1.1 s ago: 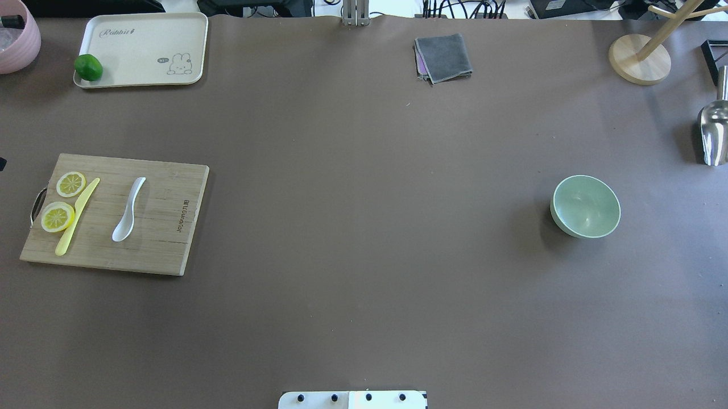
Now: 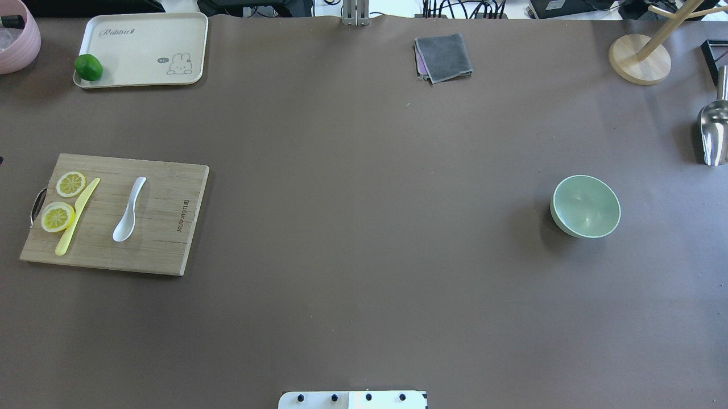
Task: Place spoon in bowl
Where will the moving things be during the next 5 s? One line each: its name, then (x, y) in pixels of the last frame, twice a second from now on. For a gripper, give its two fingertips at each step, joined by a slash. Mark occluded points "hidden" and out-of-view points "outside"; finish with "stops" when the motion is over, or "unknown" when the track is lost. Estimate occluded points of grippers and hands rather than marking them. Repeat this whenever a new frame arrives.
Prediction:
robot's left gripper: outside outside outside outside outside outside outside outside/(0, 153) (44, 152)/(86, 153) (88, 160)/(129, 161) (98, 165)/(139, 166)
robot's right gripper: outside outside outside outside outside outside outside outside (650, 188)/(691, 183) (617, 201)/(651, 196) (614, 204)/(631, 202)

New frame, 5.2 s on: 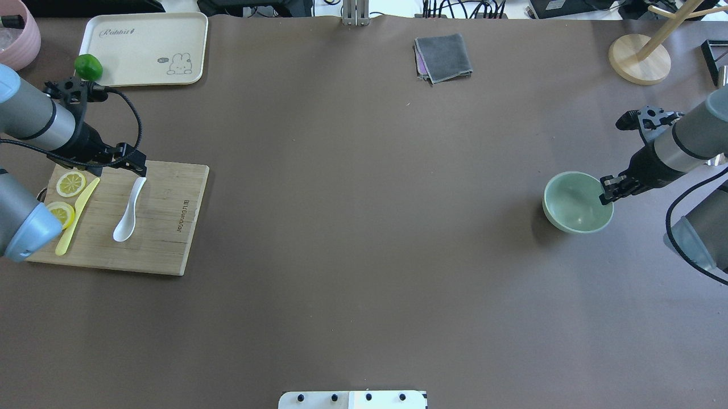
white ceramic spoon: (129, 212) (129, 214) (133, 214) (191, 217) (305, 252) (357, 273) stops
light green bowl: (578, 202) (483, 211) (393, 222) (359, 246) stops
robot's left gripper: (103, 172)/(145, 173) (118, 192)/(151, 193) (136, 198)/(145, 199) (190, 189)/(197, 189) (306, 229)/(314, 228) (361, 253)/(369, 252) (323, 218)/(356, 214) (220, 180)/(260, 182) (57, 133)/(96, 146) outside outside
robot's right gripper: (610, 203)/(614, 203) (518, 203)/(520, 203) (424, 233)/(426, 234) (390, 255)/(395, 256) (416, 210)/(449, 215) (486, 184)/(527, 188) (503, 182)/(544, 186) (569, 158)/(609, 158) (685, 135)/(723, 129) outside outside

